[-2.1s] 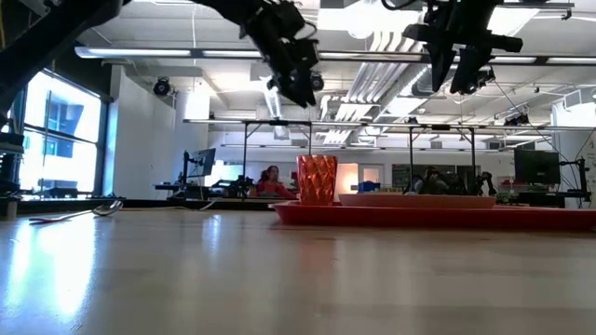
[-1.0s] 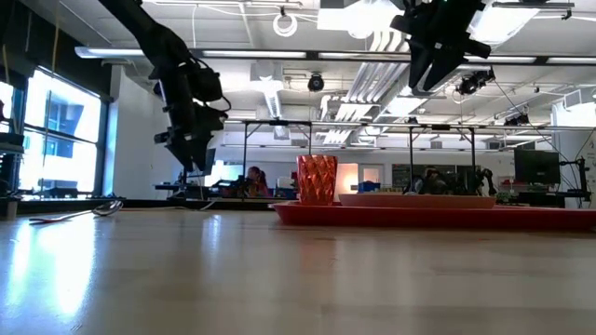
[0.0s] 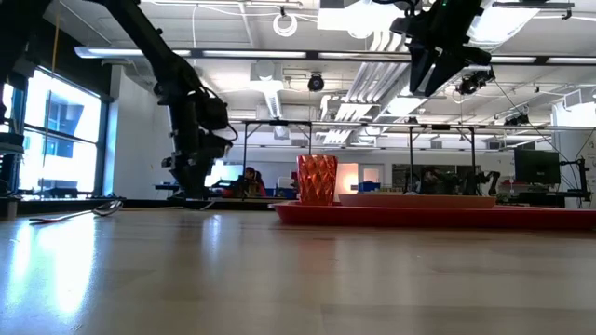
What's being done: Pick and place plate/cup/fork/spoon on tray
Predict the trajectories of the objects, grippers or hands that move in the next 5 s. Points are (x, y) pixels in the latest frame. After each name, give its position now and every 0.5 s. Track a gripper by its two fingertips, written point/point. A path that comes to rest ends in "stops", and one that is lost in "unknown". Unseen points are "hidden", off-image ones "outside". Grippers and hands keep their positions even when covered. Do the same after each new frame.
fork with red handle: (172, 207) (170, 207) (168, 208) (181, 189) (232, 117) (283, 44) (316, 21) (344, 11) (350, 16) (348, 20) (350, 22)
robot's left gripper: (192, 197)/(200, 197) (185, 206)/(190, 207) (169, 204)/(173, 206) (170, 211)/(170, 211) (213, 146)/(213, 146) (286, 43)/(286, 43) outside outside (347, 1)/(347, 0) (346, 9)/(346, 8) (346, 8)/(347, 7)
robot's right gripper: (414, 101)/(427, 106) (423, 105)/(436, 108) (424, 105)/(437, 109) (423, 104)/(437, 109) (421, 80)/(435, 87) (377, 36)/(388, 49) (365, 11)/(375, 25) (358, 3)/(367, 16) (351, 25)/(358, 32) (352, 26)/(352, 26) (347, 28)/(354, 34)

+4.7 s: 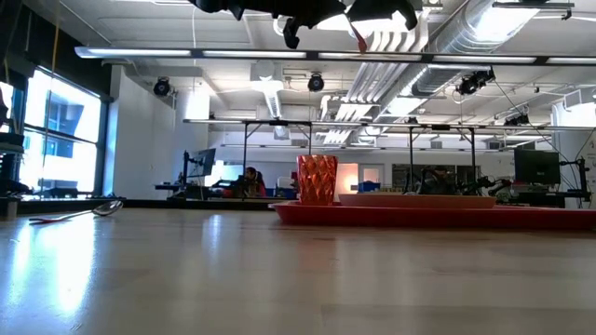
fork with red handle: (348, 20) (351, 24) (359, 47) (458, 139) (498, 181) (488, 198) (476, 201) (483, 205) stops
pink plate: (417, 202) (417, 202) (417, 202) (417, 202) (417, 202) (417, 202) (400, 202) stops
robot's left gripper: (346, 9)/(346, 8) (346, 8)/(347, 7) (333, 29)/(337, 23) (310, 47)/(316, 40) (301, 49)/(307, 44) (286, 58)/(292, 55) (281, 62)/(287, 59) (282, 61)/(288, 58) (279, 68)/(284, 66) (227, 99)/(232, 96) (148, 178)/(159, 175)
robot's right gripper: (351, 25)/(354, 28) (348, 30)/(351, 33) (361, 58)/(361, 58) (456, 152)/(456, 152) (503, 197)/(503, 197) (489, 219)/(489, 219) (473, 218)/(473, 218) (482, 230)/(490, 232) (468, 198)/(479, 198) (416, 149)/(425, 152) (392, 90)/(399, 94)

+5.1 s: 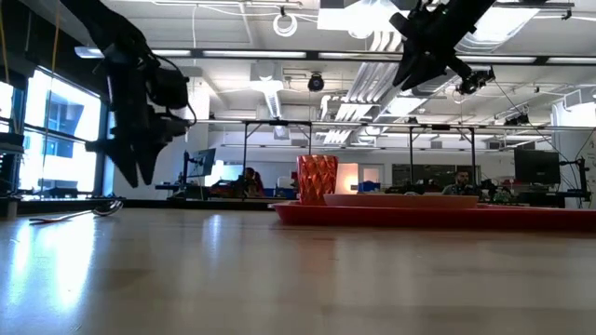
spoon with red handle: (79, 213) (76, 214) (74, 214) (71, 215) (69, 216) (75, 214) (88, 208) (120, 187) (236, 77) (339, 56) (364, 62)
robot's left gripper: (137, 186)/(148, 184) (105, 205)/(117, 204) (109, 205)/(117, 202) (106, 204)/(114, 201) (105, 202)/(110, 199) (112, 205)/(120, 201) (95, 219)/(101, 217) (138, 201)/(138, 201) (273, 89)/(273, 89) (334, 50)/(334, 50) (352, 53)/(353, 53)
robot's right gripper: (396, 94)/(403, 98) (401, 95)/(408, 99) (401, 95)/(408, 99) (400, 95)/(407, 99) (401, 95)/(408, 99) (404, 98)/(412, 102) (407, 99)/(414, 104) (404, 97)/(412, 102) (376, 65)/(383, 73) (359, 35)/(363, 46) (366, 67)/(372, 73)

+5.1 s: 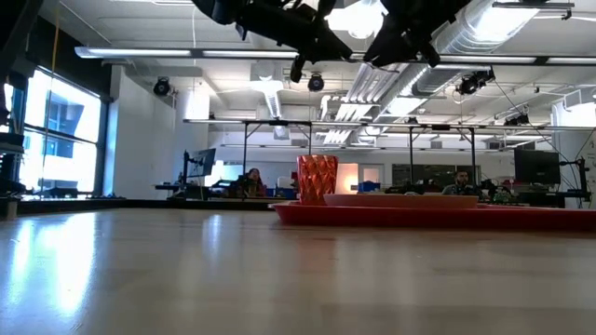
spoon with red handle: (366, 63) (373, 69) (377, 75) (386, 82) (404, 97) (426, 116) (462, 153) (498, 189) (511, 204) stops
robot's left gripper: (352, 54)/(352, 54) (359, 61)/(360, 61) (360, 61)/(361, 61) (362, 64)/(363, 64) (359, 65)/(360, 65) (332, 95)/(337, 89) (328, 97)/(333, 90) (328, 97)/(333, 91) (325, 100)/(330, 96) (310, 70)/(313, 68) (327, 14)/(327, 13)
robot's right gripper: (367, 69)/(373, 75) (368, 72)/(373, 77) (363, 88)/(371, 94) (364, 87)/(368, 91) (368, 90)/(368, 90) (418, 130)/(418, 130) (473, 173)/(473, 173) (506, 222)/(506, 222) (499, 225)/(511, 225) (411, 129)/(424, 133) outside

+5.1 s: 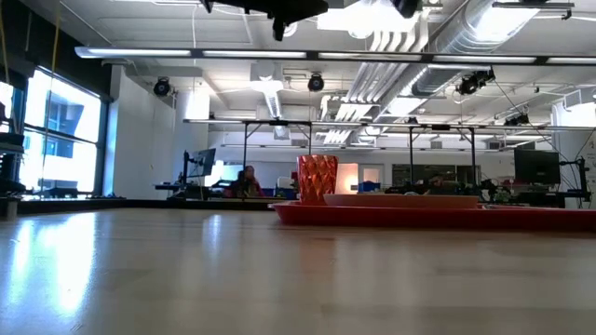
robot's left gripper: (328, 12)/(328, 11) (290, 10)/(290, 10) (271, 13)/(271, 13) (236, 49)/(236, 48) (221, 27)/(221, 27) (210, 1)/(209, 1) (194, 39)/(194, 39) (187, 67)/(187, 67) (187, 64)/(187, 64) (183, 92)/(183, 92) (167, 46)/(167, 46)
robot's right gripper: outside outside (477, 1)/(476, 4) (497, 0)/(496, 1) (487, 6)/(486, 6) outside (495, 15)/(495, 15) (490, 50)/(490, 50) (491, 44)/(491, 44) (493, 73)/(493, 73) (510, 44)/(510, 44)

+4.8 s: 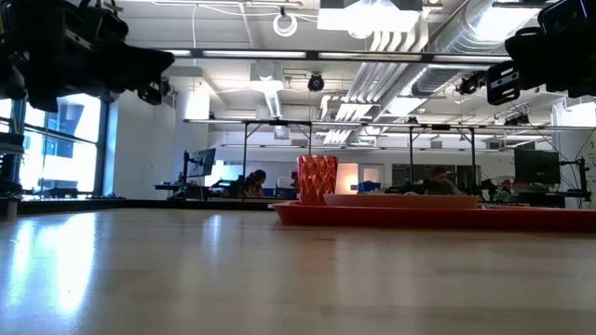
robot's left gripper: (176, 59)/(176, 59) (143, 19)/(143, 19) outside outside (135, 5)/(135, 5) (143, 52)/(143, 52) (148, 71)/(148, 71) stops
robot's right gripper: (515, 55)/(515, 55) (514, 24)/(514, 24) (512, 28)/(512, 28) (516, 26)/(516, 26) (519, 21)/(519, 21) (490, 41)/(490, 41) (482, 52)/(482, 52) stops

